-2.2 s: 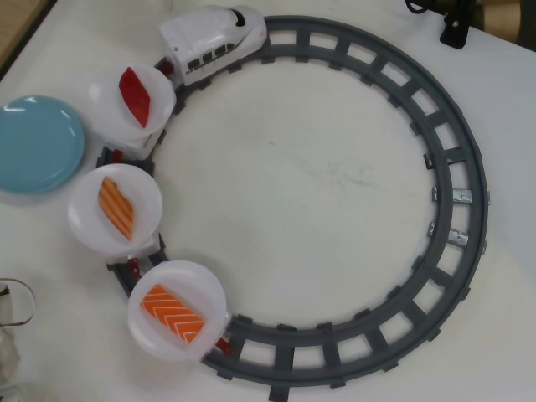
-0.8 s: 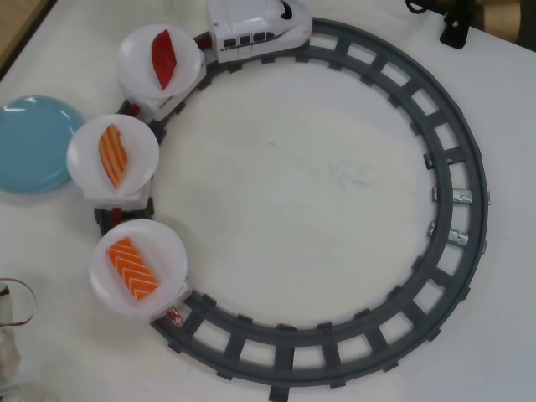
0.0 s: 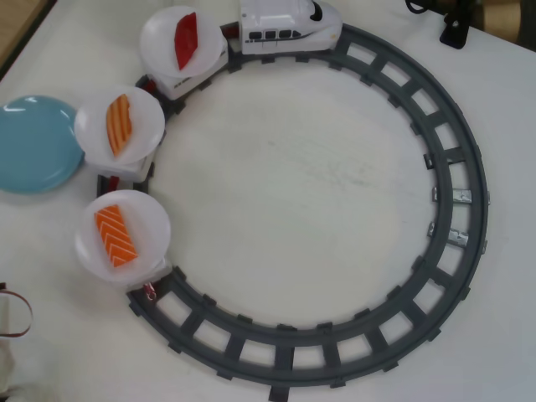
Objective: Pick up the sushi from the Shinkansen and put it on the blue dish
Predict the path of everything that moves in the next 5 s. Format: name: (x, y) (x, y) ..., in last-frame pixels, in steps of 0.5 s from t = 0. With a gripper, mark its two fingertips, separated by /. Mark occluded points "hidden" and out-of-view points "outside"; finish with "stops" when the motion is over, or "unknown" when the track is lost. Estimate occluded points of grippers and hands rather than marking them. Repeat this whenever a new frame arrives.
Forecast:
orange salmon sushi with white stripes: (116, 235) (111, 215) (107, 195) (103, 175) (105, 155) (110, 135) (110, 118) (110, 100) (104, 87) (75, 94) (45, 100)
light orange ridged sushi: (119, 124) (127, 108) (134, 92) (143, 77) (154, 64) (167, 51) (182, 41) (197, 30) (212, 21) (228, 14) (245, 8)
red tuna sushi: (186, 39) (201, 31) (216, 23) (232, 16) (247, 12) (265, 9) (283, 9) (301, 9) (318, 9) (336, 13) (353, 16)
white toy Shinkansen train with plates: (178, 111) (188, 100) (198, 90) (208, 81) (220, 73) (232, 67) (245, 62) (258, 58) (271, 54) (285, 54) (299, 54)
white robot gripper: outside outside outside (68, 189)/(102, 204) (86, 155)/(123, 166) (92, 132)/(126, 145) (94, 115)/(123, 126) (96, 97)/(121, 108) (91, 84)/(113, 95) (62, 91)/(83, 103) (32, 98)/(53, 110)

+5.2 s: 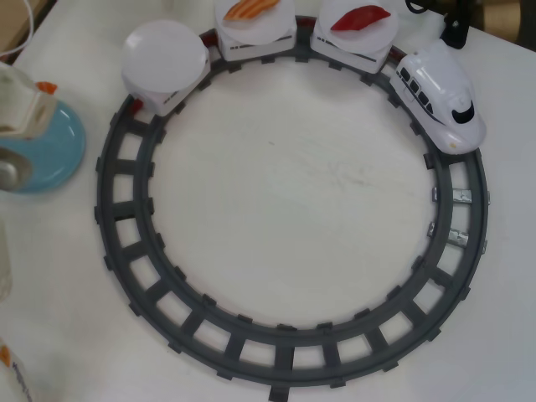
orange salmon sushi with white stripes: (33, 103) (26, 123) (19, 144) (13, 160) stops
light orange ridged sushi: (251, 6) (270, 5) (288, 4) (306, 4) (324, 7) (342, 11) (360, 15) (376, 23) (393, 30) (408, 40) (423, 52)
red tuna sushi: (360, 18) (376, 26) (391, 34) (406, 44) (420, 56) (433, 69) (446, 83) (455, 98) (465, 114) (472, 131) (477, 149)
white toy Shinkansen train with plates: (305, 54) (319, 58) (334, 61) (348, 65) (360, 72) (372, 79) (384, 87) (394, 96) (405, 106) (413, 118) (420, 131)
white robot gripper: (20, 100)/(41, 113) (13, 120)/(33, 133) (6, 139)/(25, 153) (0, 154)/(19, 168) (0, 151)/(16, 164) (0, 148)/(14, 160) (0, 146)/(12, 157) outside outside outside outside

